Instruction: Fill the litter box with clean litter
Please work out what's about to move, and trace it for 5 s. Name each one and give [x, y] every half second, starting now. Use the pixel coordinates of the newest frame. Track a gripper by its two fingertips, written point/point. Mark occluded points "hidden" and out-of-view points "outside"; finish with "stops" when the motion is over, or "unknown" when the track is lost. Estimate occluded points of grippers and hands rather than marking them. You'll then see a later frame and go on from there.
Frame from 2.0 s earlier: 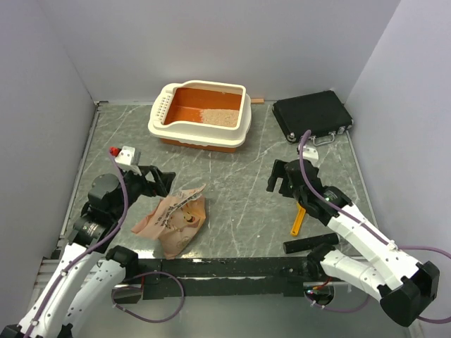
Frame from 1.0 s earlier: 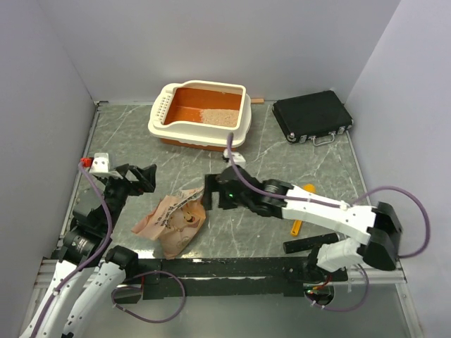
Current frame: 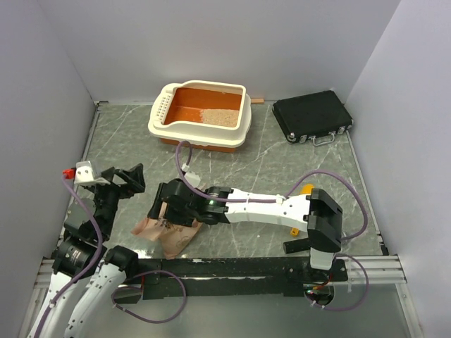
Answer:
peach cat litter bag: [174, 220] [182, 219] [212, 205] [204, 177] [196, 166] stops
long thin bag clip: hidden hidden hidden hidden [206, 160] [206, 160] [206, 160] [206, 160] hidden [215, 155] [256, 177]
robot's left gripper: [114, 167]/[140, 163] [111, 168]/[138, 164] [111, 168]/[137, 164] [110, 168]/[137, 164] [113, 168]/[139, 164] [122, 167]/[148, 165] [129, 169]/[154, 168] stops
robot's right gripper: [149, 216]/[171, 221] [166, 223]/[166, 223] [205, 200]/[205, 200] [206, 161]/[206, 161] [200, 149]/[219, 166] [227, 155]/[248, 143] [219, 180]/[233, 160] [209, 174]/[222, 155] [212, 164]/[212, 164] [237, 152]/[239, 150] [279, 175]/[282, 175]

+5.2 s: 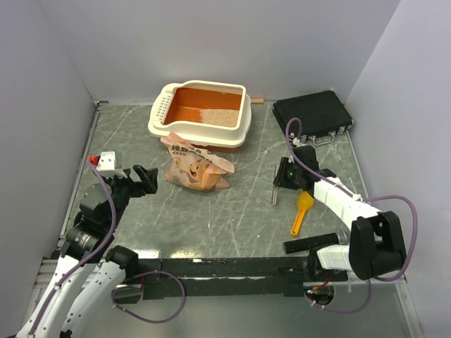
peach cat litter bag: [196, 165] [196, 165] [196, 165] [197, 165] [197, 165] [198, 167] [198, 168] [197, 171] [196, 176] stops
robot's left gripper: [130, 169]/[156, 168] [132, 169]/[158, 169] [156, 153]/[180, 154] [146, 152]/[166, 146] [162, 132]/[175, 128] [170, 138]/[182, 135] [187, 142]/[190, 142] [189, 152]/[189, 152] [188, 159]/[188, 159] stops
robot's right gripper: [274, 182]/[281, 183] [267, 180]/[282, 184] [254, 164]/[267, 163] [239, 176]/[252, 172] [242, 191]/[253, 186] [241, 192]/[253, 187] [241, 197]/[253, 192] [238, 183]/[250, 176] [214, 163]/[221, 147] [201, 161]/[200, 143] [191, 169]/[189, 152]

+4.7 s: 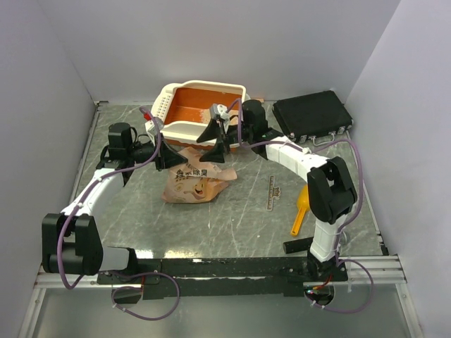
peach cat litter bag: [195, 177] [195, 177] [197, 171] [199, 166] [199, 164] [200, 168] [199, 161] stops
robot's left gripper: [188, 160]/[188, 160] [187, 160]/[187, 160] [154, 127]/[160, 129] [137, 155]/[144, 155] [137, 155]/[144, 155] [138, 156]/[145, 156] [140, 157]/[147, 157] [150, 158]/[158, 158] [165, 162]/[172, 164] stops
robot's right gripper: [198, 160]/[196, 143] [186, 166]/[186, 166] [192, 154]/[192, 154] [180, 135]/[180, 135] [190, 135]/[190, 135] [192, 155]/[192, 155] [187, 151]/[204, 137] [241, 143]/[260, 132] [231, 162]/[238, 145] [217, 163]/[220, 145] [212, 160]/[212, 160]

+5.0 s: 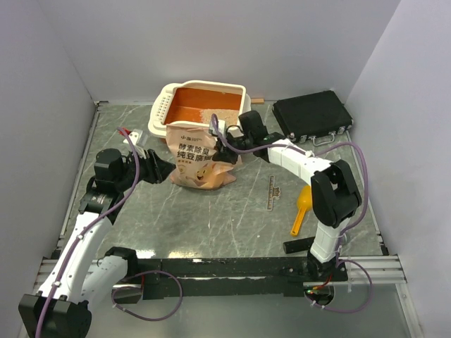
peach cat litter bag: [199, 159] [195, 166] [199, 175] [199, 175] [199, 175] [199, 175] [199, 176] [199, 177] [201, 176] stops
robot's left gripper: [167, 163]/[175, 166] [158, 161]/[167, 163] [155, 161]/[164, 162] [156, 161]/[164, 162] [156, 161]/[165, 163] [156, 162]/[165, 163] [156, 162]/[165, 163] [156, 162]/[165, 163] [156, 162]/[165, 163] [156, 162]/[165, 164] [159, 162]/[169, 164]
robot's right gripper: [212, 160]/[212, 160] [200, 166]/[200, 166] [198, 188]/[206, 174] [231, 156]/[231, 156] [222, 167]/[222, 167] [212, 172]/[212, 172] [211, 179]/[211, 179] [205, 194]/[205, 194] [208, 194]/[216, 185] [217, 180]/[227, 171] [213, 189]/[224, 176]

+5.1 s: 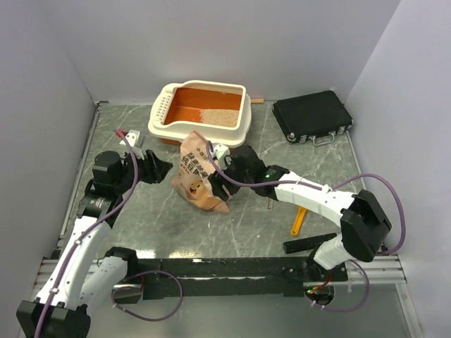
peach cat litter bag: [201, 174] [201, 174] [201, 173] [202, 173] [200, 177] [199, 180] [199, 180] [198, 181] [196, 183] stops
robot's left gripper: [162, 162]/[172, 164] [172, 134]/[186, 143] [188, 120]/[196, 138] [200, 138]/[200, 150] [193, 153]/[193, 153] [187, 157]/[187, 157] stops
robot's right gripper: [212, 193]/[223, 180] [215, 198]/[224, 183] [213, 200]/[223, 184] [218, 204]/[228, 189] [226, 190]/[239, 174] [228, 182]/[228, 182] [218, 190]/[218, 190] [208, 194]/[208, 194] [207, 185]/[207, 185] [200, 188]/[209, 174] [208, 193]/[216, 172]

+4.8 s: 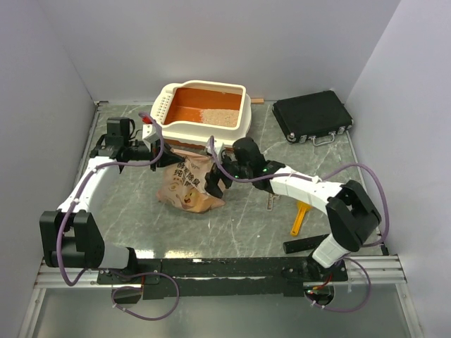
yellow plastic scoop: [303, 208] [303, 208] [303, 208] [303, 208] [303, 208] [303, 208] [301, 207] [275, 171] [242, 209] [223, 228] [216, 231]
robot's left gripper: [185, 159]/[185, 159] [187, 164]/[187, 164] [185, 157]/[187, 166] [163, 145]/[184, 158] [163, 167]/[182, 171] [162, 168]/[181, 172] [162, 168]/[181, 172] [183, 174]/[193, 187] [189, 184]/[193, 211] [191, 195]/[191, 227] [194, 199]/[192, 230]
robot's right gripper: [202, 191]/[210, 172] [222, 179]/[236, 159] [259, 179]/[283, 180] [290, 199]/[312, 210] [285, 205]/[301, 213] [284, 210]/[300, 218] [293, 217]/[293, 217] [271, 191]/[271, 191] [247, 229]/[247, 229] [239, 253]/[239, 253] [232, 251]/[232, 251]

